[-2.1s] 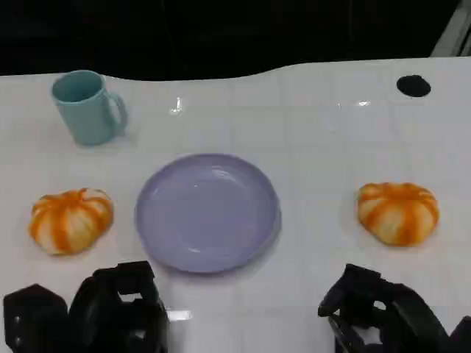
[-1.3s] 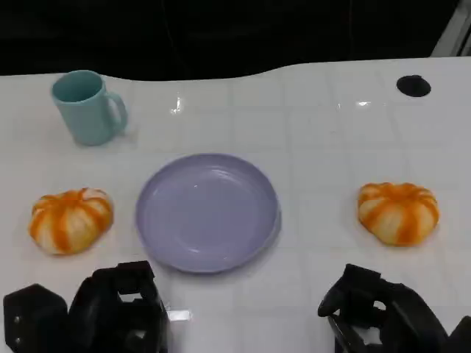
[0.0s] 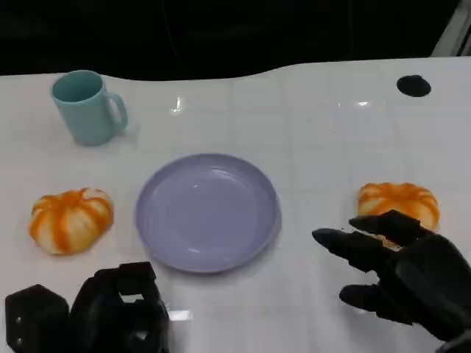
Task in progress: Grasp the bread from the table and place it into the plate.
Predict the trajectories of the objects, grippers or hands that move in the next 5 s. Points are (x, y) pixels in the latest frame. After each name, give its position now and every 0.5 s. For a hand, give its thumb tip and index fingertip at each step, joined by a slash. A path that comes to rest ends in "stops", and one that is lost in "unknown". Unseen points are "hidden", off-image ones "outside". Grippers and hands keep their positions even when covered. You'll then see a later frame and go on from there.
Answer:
orange striped bread: (398, 213) (398, 213) (398, 213) (398, 213) (398, 213) (399, 208) (404, 208) (411, 206) (389, 193) (347, 182) (282, 176)
right robot hand: (341, 294)/(314, 234) (355, 277)/(333, 211) (369, 260)/(353, 187) (378, 249)/(365, 173) (378, 246)/(368, 173) (378, 238)/(375, 185) (378, 226)/(372, 190) (380, 225)/(380, 198) (358, 215)/(361, 201) (323, 210)/(324, 198) (262, 208)/(262, 197)

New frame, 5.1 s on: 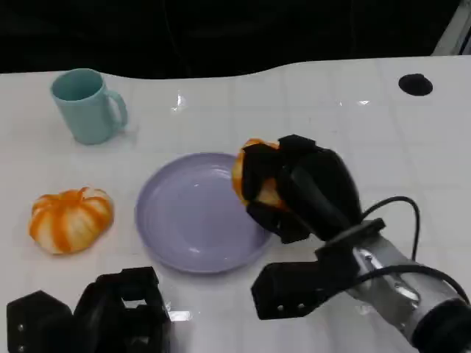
orange striped bread: (267, 175) (232, 185) (206, 180) (202, 164) (210, 186) (207, 194) stops
left robot hand: (166, 314)/(160, 302) (170, 315)/(163, 302) (173, 316)/(166, 303) (175, 316)/(167, 303) (177, 314)/(167, 302) (179, 313)/(168, 301) (181, 311)/(170, 300) (183, 309)/(171, 299) stops
right robot hand: (248, 207)/(248, 197) (219, 219)/(208, 200) (201, 230)/(179, 185) (203, 235)/(176, 168) (212, 231)/(193, 194) (214, 227)/(196, 194) (237, 233)/(218, 206) (287, 254)/(271, 247) (322, 272)/(306, 270) (331, 282)/(315, 280) (340, 292)/(325, 289)

